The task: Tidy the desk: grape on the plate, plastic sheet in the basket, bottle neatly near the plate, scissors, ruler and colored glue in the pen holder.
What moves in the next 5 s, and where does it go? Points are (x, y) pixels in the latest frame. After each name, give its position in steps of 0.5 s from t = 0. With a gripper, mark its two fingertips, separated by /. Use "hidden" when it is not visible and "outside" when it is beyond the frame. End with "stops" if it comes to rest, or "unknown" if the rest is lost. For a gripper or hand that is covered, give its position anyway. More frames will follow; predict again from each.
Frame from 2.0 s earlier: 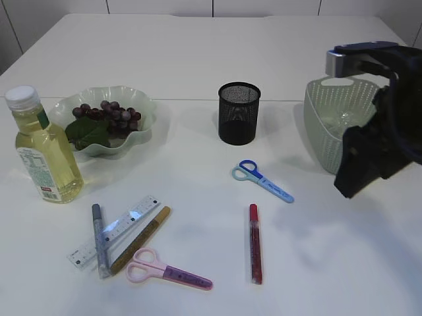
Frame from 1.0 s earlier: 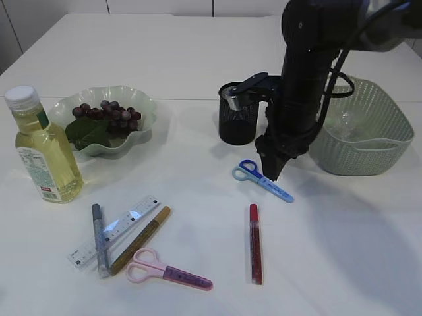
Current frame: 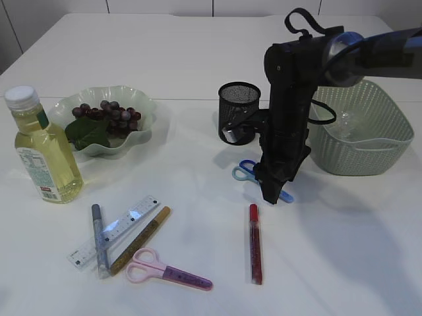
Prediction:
robot's right gripper: (272, 199)/(288, 180) (270, 200)/(286, 182) (269, 200)/(286, 182) (268, 203)/(286, 186) (268, 204)/(286, 186) (274, 203)/(291, 184) (272, 203)/(290, 185) (275, 199)/(287, 188) (275, 198)/(283, 191) stops

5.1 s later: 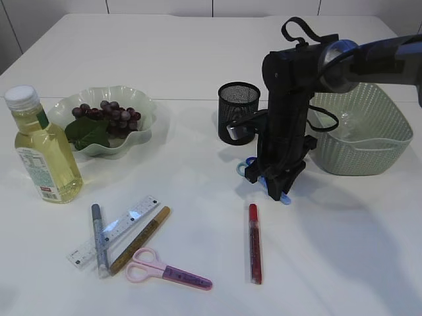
blue scissors: (263, 180) (260, 181) (260, 181) (265, 180) (264, 160) (261, 138) (255, 121) (246, 114) (239, 110) (236, 110) (233, 110)
robot's left gripper: outside outside outside outside (14, 155)/(29, 143) (79, 121)/(92, 107) (138, 110)/(148, 95) (171, 106)/(181, 93) (198, 92)/(212, 75) (204, 99)/(219, 82) (205, 91)/(220, 74)
robot's right gripper: (276, 197)/(283, 192) (272, 198)/(279, 195) (271, 197)/(279, 193) (277, 192)/(285, 188) (276, 176)/(284, 173) (272, 154)/(281, 151) (264, 138)/(274, 136) (253, 134)/(263, 132) (247, 129)/(257, 128) (247, 129)/(257, 128) (244, 129)/(254, 128)

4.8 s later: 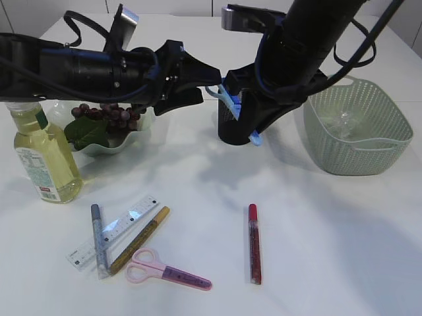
blue scissors: (234, 110) (231, 111) (230, 111) (230, 112) (229, 115) (227, 117) (220, 120) (213, 124) (201, 126) (175, 108) (182, 72)
robot's left gripper: (205, 94)/(220, 77) (208, 91)/(223, 74) (229, 97)/(244, 81) (231, 93)/(238, 86) (234, 89)/(236, 87) (233, 90)/(235, 88) (233, 81)/(235, 80) (225, 89)/(227, 87) (215, 109)/(217, 109) (190, 94)/(192, 95) (200, 49)/(203, 49)
robot's right gripper: (244, 129)/(255, 128) (241, 129)/(251, 128) (238, 130)/(249, 128) (238, 130)/(249, 128) (238, 130)/(248, 129) (244, 130)/(254, 129) (249, 132)/(269, 126) (268, 121)/(288, 115) (291, 142)/(313, 135) (301, 132)/(325, 124) (319, 180)/(343, 171)

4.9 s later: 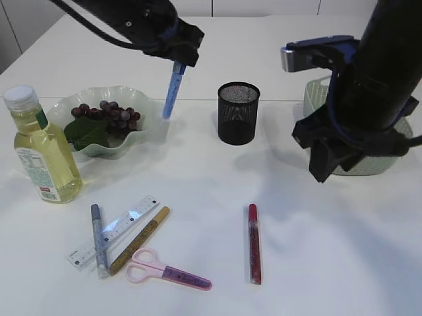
blue scissors: (176, 78) (216, 38) (228, 37) (237, 48) (239, 59) (241, 66) (242, 70) (241, 80) (240, 95) (239, 105) (239, 105)
robot's left gripper: (194, 59)/(196, 59) (228, 9)/(231, 9) (235, 16)/(238, 17) (242, 28)/(245, 28) (246, 39)/(249, 39) (247, 46)/(250, 46) (248, 53)/(251, 53) (248, 54)/(251, 54) (247, 54)/(252, 55) (250, 47)/(256, 47) (232, 33)/(239, 35)
robot's right gripper: (317, 175)/(341, 166) (324, 186)/(348, 176) (326, 185)/(350, 175) stops

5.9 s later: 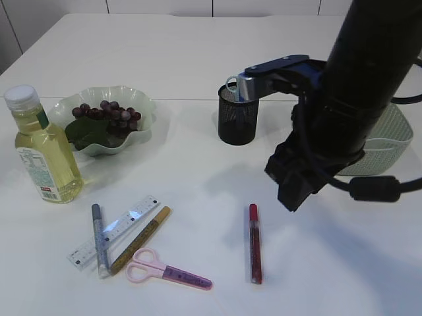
robot's right gripper: (286, 204)/(306, 189) (238, 238)/(251, 212) (193, 253)/(203, 228) (181, 280)/(190, 254) (189, 291)/(198, 266) (183, 284)/(192, 260) (185, 280)/(196, 256) (186, 279)/(197, 254) (187, 286)/(198, 262) (186, 288)/(197, 263) (182, 290)/(193, 266)

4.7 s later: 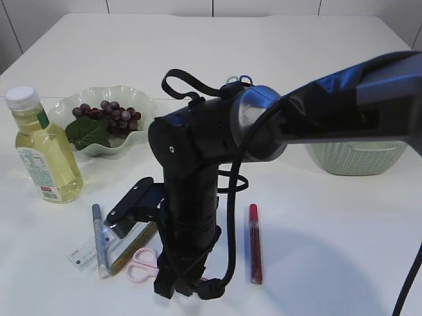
robot's right gripper: (183, 290)/(194, 265) (184, 296)/(195, 272) (183, 296)/(195, 271) (181, 287)/(192, 263) (184, 290)/(193, 264) (189, 297)/(197, 270) (189, 298)/(198, 272) (190, 293)/(197, 273) (191, 291)/(195, 277) (192, 291)/(197, 278) (195, 291)/(201, 279)

